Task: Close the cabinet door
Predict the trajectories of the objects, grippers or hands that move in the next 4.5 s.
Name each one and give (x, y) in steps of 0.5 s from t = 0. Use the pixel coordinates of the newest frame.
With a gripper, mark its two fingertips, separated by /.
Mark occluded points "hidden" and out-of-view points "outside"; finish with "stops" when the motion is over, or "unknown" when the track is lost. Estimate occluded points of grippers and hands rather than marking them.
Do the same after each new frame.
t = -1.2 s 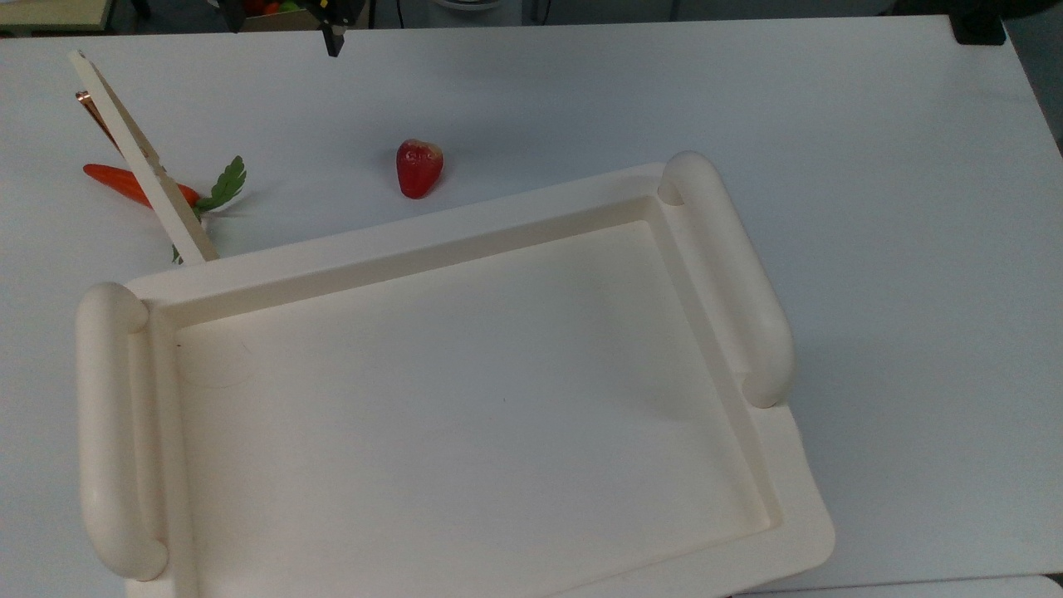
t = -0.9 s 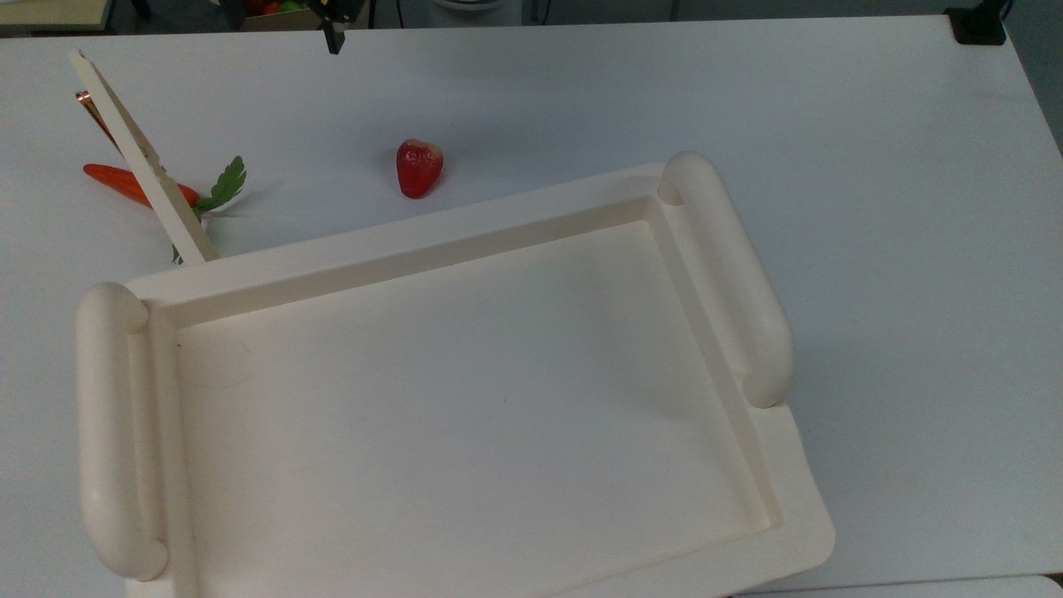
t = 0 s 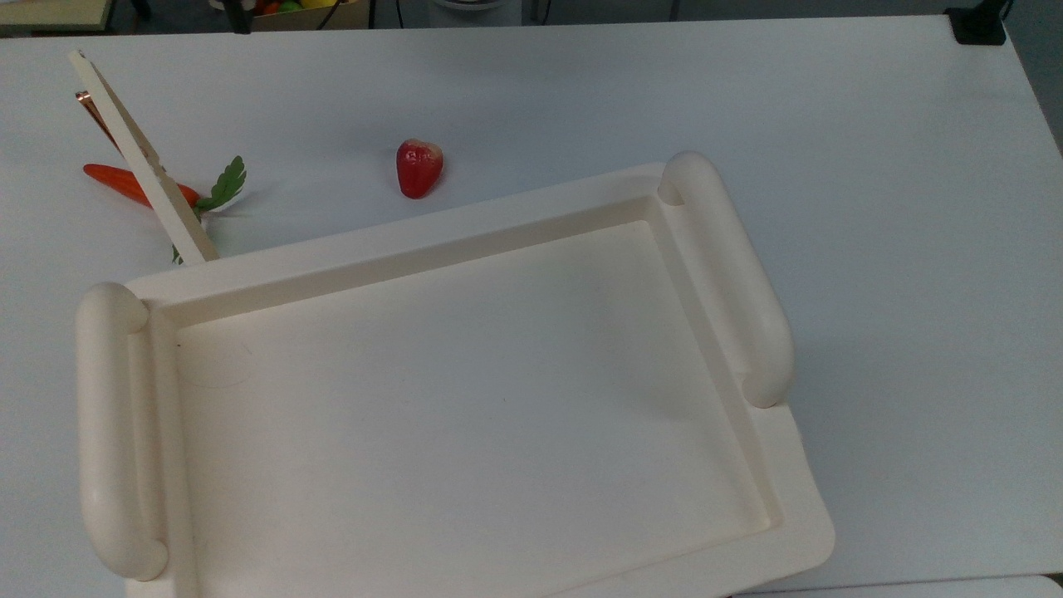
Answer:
cream cabinet door: (154, 176) (154, 176) (154, 176) (188, 176) (285, 182) (378, 199) (410, 214) hidden hidden hidden
black robot gripper: (179, 3)/(242, 32) (144, 18)/(171, 25) outside outside (169, 114)/(179, 111) (302, 134)/(312, 130) (402, 205)/(417, 200) (429, 233)/(451, 228) (428, 237)/(452, 232) (359, 166)/(369, 163)

